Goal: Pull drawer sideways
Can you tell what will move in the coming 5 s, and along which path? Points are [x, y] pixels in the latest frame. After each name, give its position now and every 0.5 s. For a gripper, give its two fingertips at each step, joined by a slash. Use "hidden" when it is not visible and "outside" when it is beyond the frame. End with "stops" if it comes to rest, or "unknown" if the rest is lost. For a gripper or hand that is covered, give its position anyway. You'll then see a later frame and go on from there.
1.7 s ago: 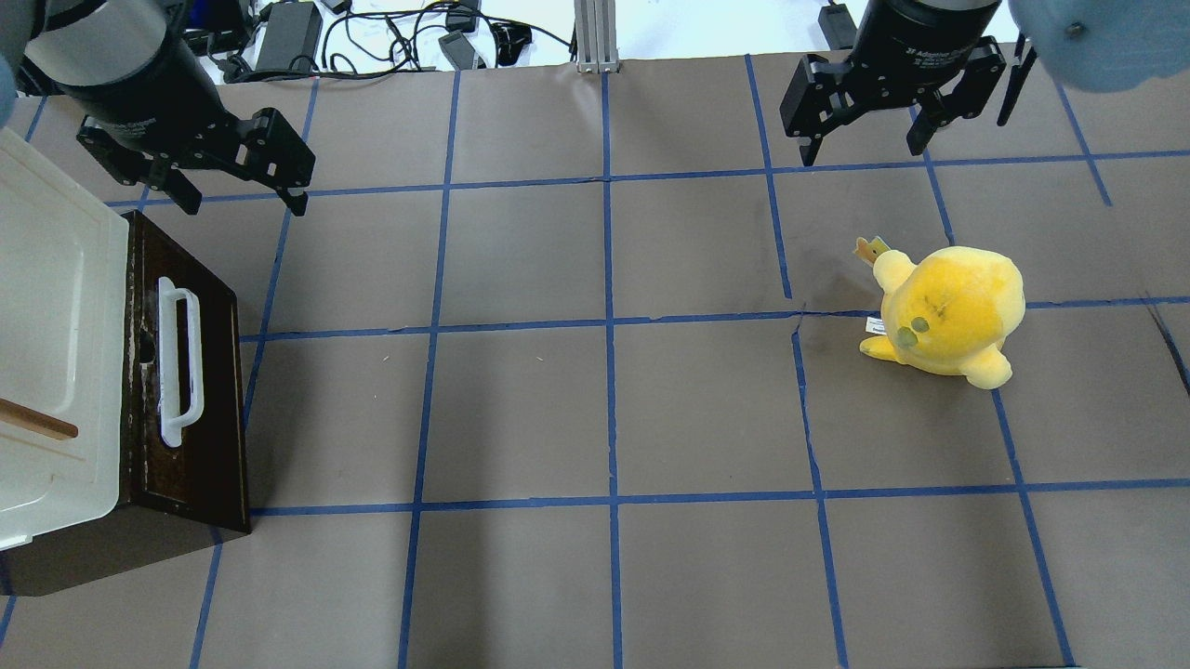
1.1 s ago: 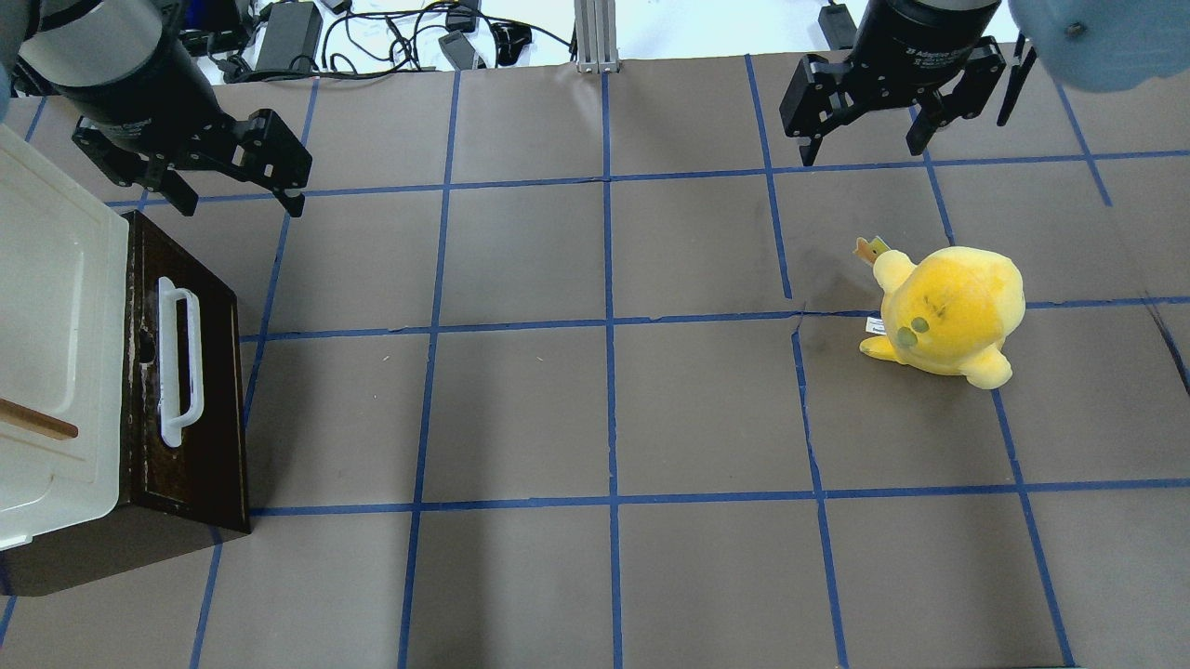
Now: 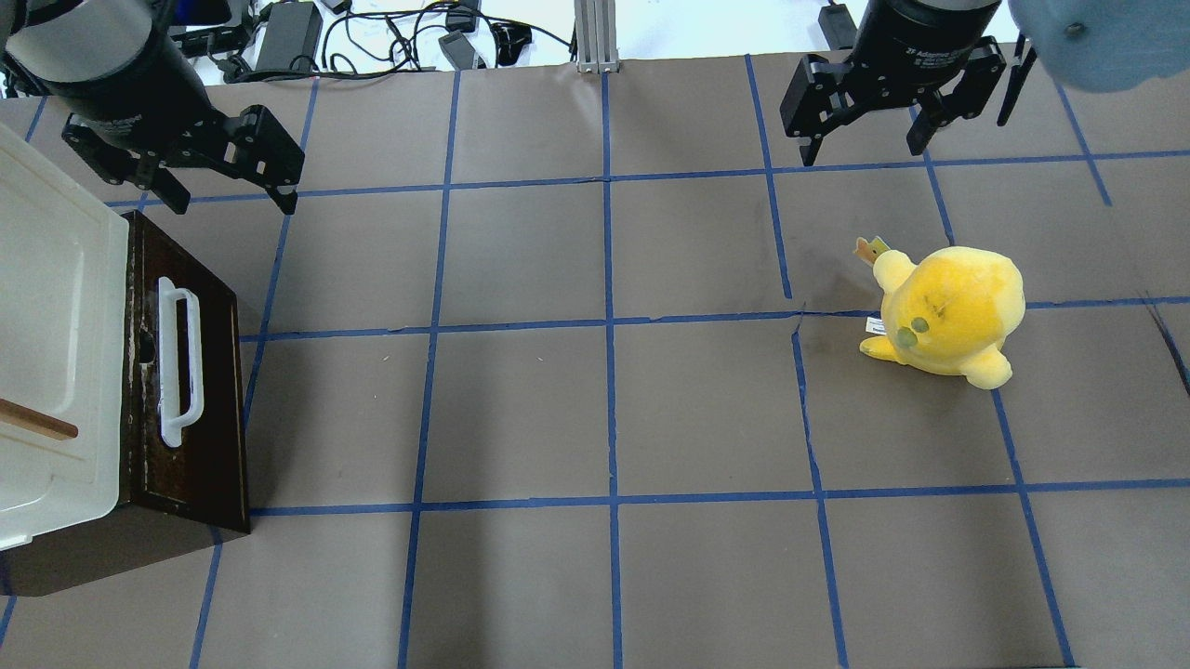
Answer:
robot's left gripper: [195, 209]/[293, 209] [202, 209]/[298, 209] [204, 235]/[300, 231] [226, 254]/[317, 250] [206, 297]/[295, 298] [208, 313]/[289, 315] [195, 310]/[268, 314] [191, 317]/[263, 320] [187, 323]/[259, 325] [188, 328]/[258, 330] [182, 333]/[252, 335]

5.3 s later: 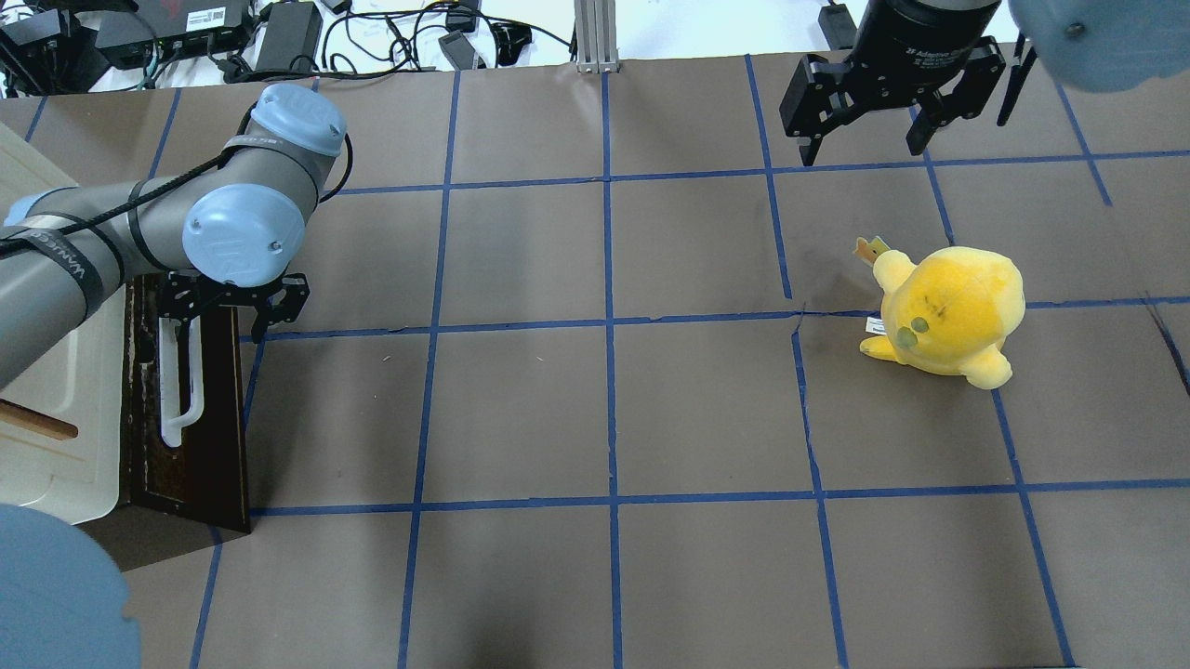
robot's left gripper: [183, 336]/[252, 337] [184, 338]/[253, 339] [188, 345]/[248, 346] [191, 344]/[240, 345] [182, 342]/[238, 344] [181, 341]/[232, 343] [189, 344]/[219, 345] [190, 345]/[212, 346] [193, 346]/[207, 347] [194, 344]/[208, 345] [203, 343]/[217, 344]

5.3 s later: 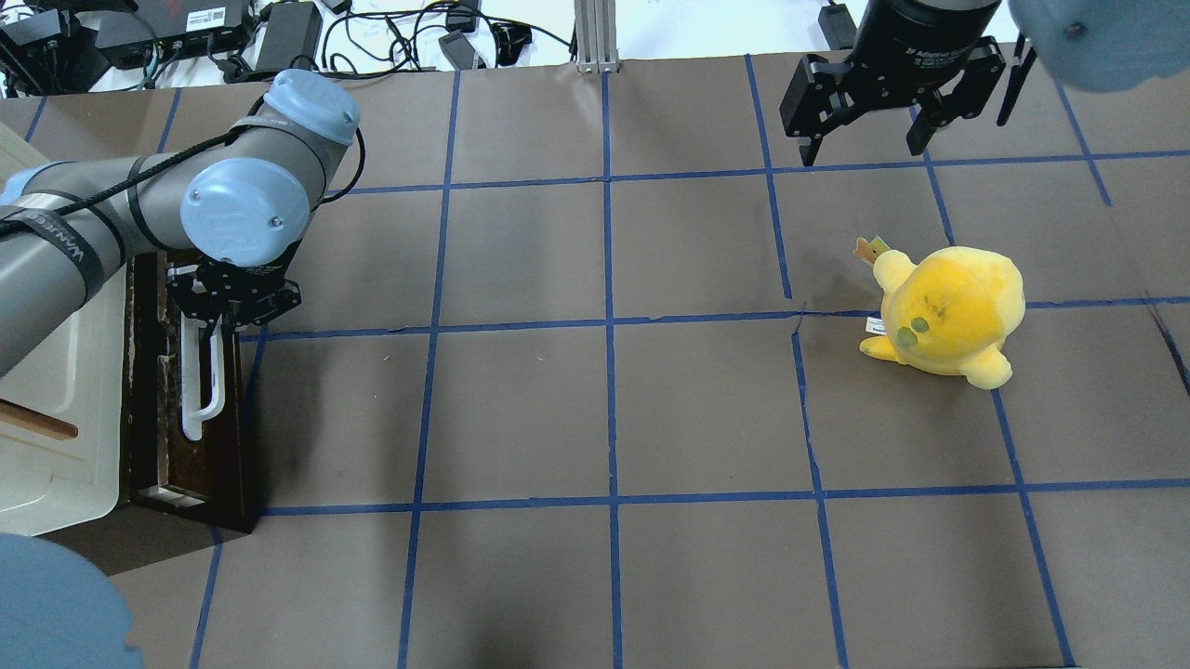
wooden drawer with white handle: [132, 364] [140, 364] [153, 362] [161, 362] [165, 362] [169, 362] [173, 361] [183, 359] [197, 358] [212, 357] [219, 357]
robot's left gripper: [206, 340]/[220, 341] [218, 338]/[232, 339] [229, 336]/[242, 337] [238, 335]/[251, 336] [245, 333]/[258, 335] [249, 328]/[263, 329] [251, 325]/[264, 327] [261, 321]/[274, 323] [277, 317]/[290, 319] [294, 314]/[307, 315] [309, 312]/[322, 313]

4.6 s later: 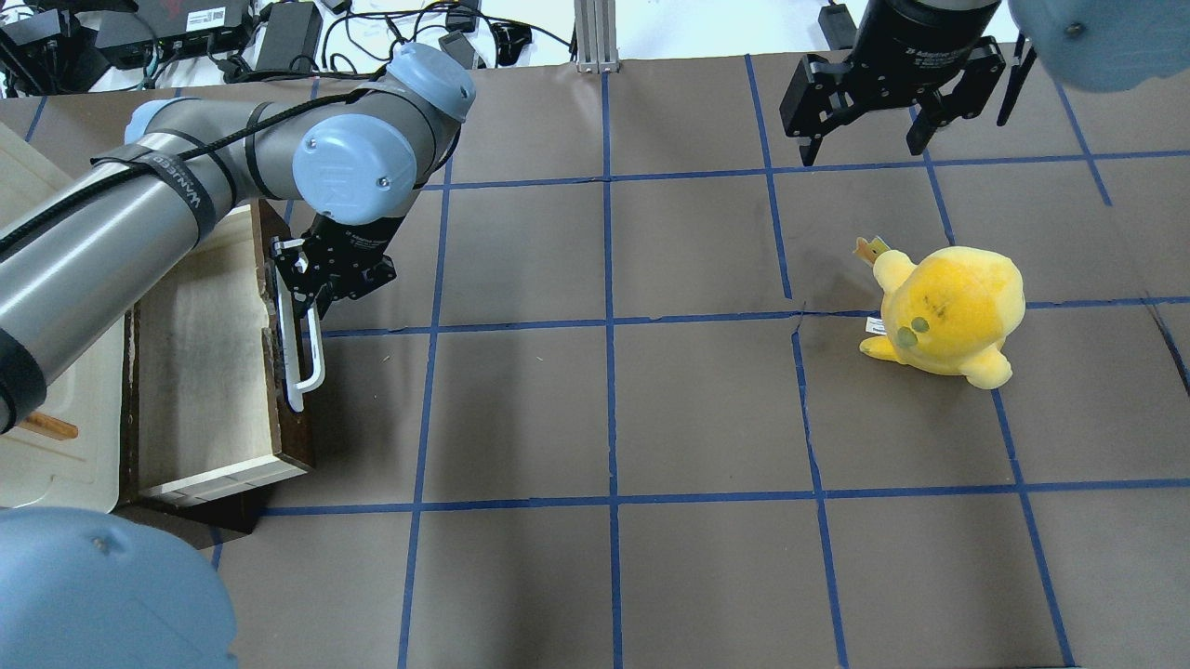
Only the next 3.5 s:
robot's left gripper: [298, 313]/[310, 315] [310, 313]/[323, 314] [311, 314]/[324, 315] [301, 302]/[344, 307] [329, 259]/[411, 263] [335, 182]/[430, 178] [257, 139]/[355, 131] [218, 175]/[313, 171]

